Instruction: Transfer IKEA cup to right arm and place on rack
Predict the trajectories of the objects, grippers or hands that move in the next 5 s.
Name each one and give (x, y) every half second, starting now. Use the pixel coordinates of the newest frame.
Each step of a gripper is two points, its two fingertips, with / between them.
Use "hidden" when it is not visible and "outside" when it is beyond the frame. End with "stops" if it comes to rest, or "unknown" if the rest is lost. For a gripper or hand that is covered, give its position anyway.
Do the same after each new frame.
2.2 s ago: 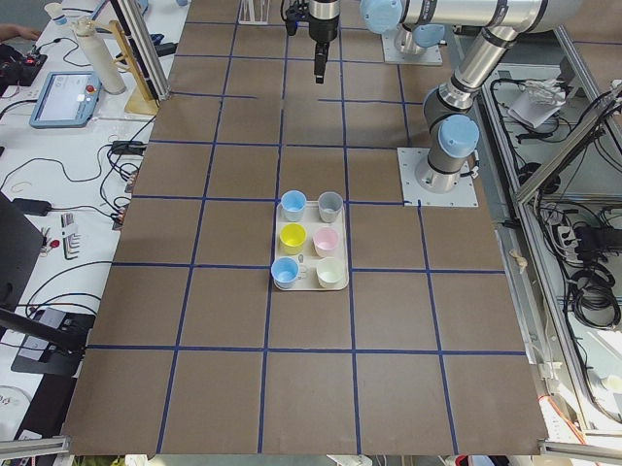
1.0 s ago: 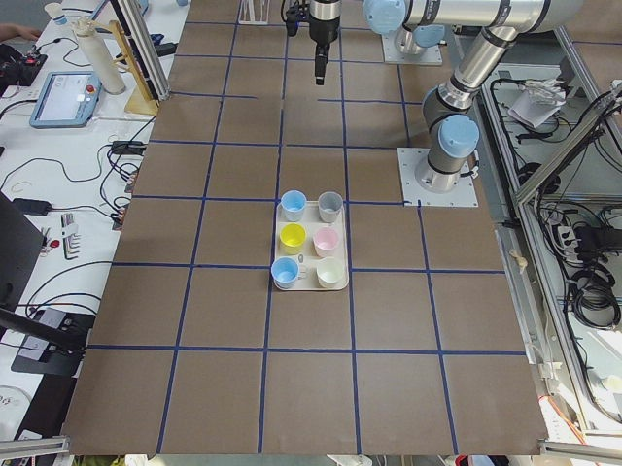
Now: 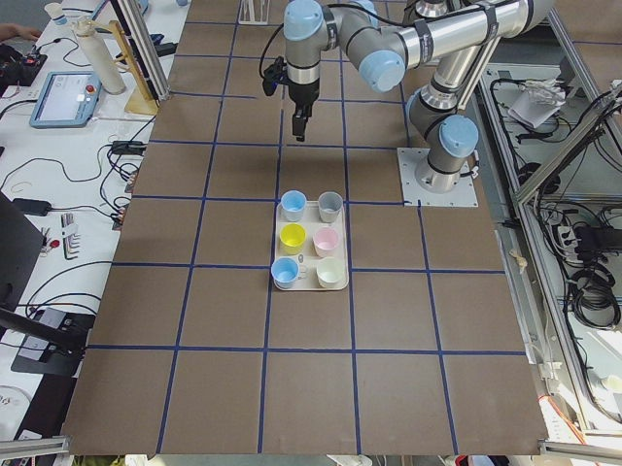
robot's left gripper: (301, 142)/(308, 119) (292, 178)/(302, 155) (285, 195)/(296, 173) (284, 210)/(292, 191) (284, 217)/(292, 198) (285, 221)/(293, 202) (287, 222)/(293, 205) (290, 213)/(291, 213) (280, 196)/(281, 196) (269, 133)/(269, 133) (280, 65)/(280, 65)

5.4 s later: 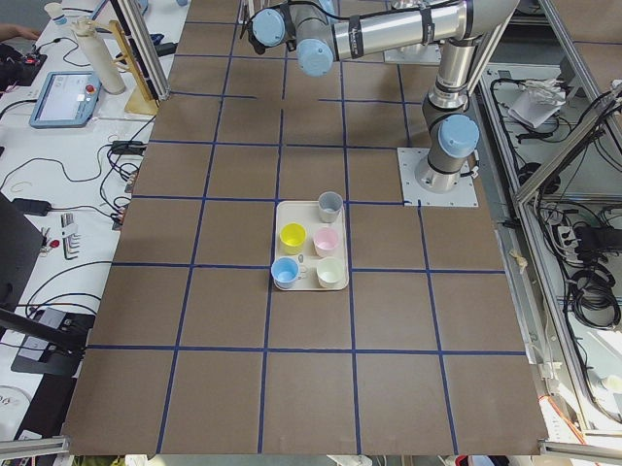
robot's left gripper: (291, 30)/(291, 29) (301, 11)/(301, 11) (307, 2)/(307, 2) outside stops

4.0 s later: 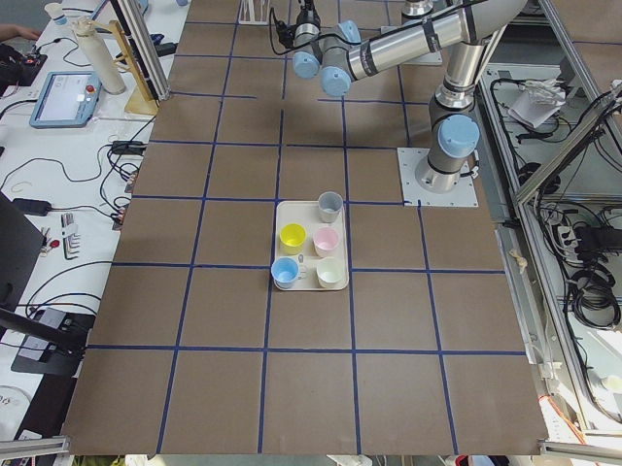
robot's left gripper: outside outside outside outside outside (309, 11)/outside (305, 47)/(297, 25) (290, 87)/(284, 63) (284, 103)/(282, 81) (296, 100)/(295, 81) (300, 94)/(300, 75)

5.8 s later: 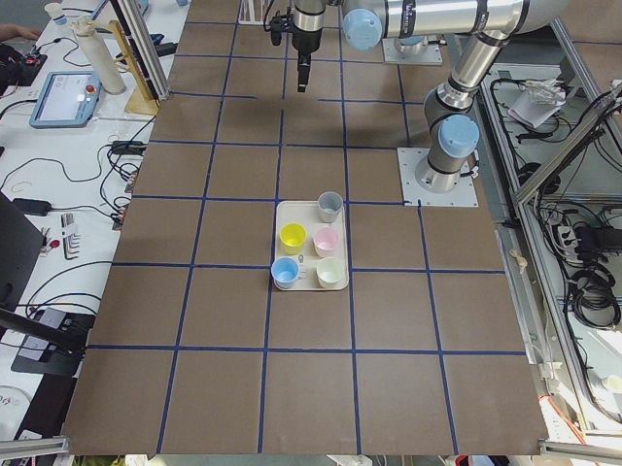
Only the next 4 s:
robot's left gripper: (301, 92)/(302, 73) (303, 93)/(304, 74) (304, 92)/(304, 73) (303, 91)/(303, 72) (308, 91)/(308, 71) (313, 91)/(313, 71) stops

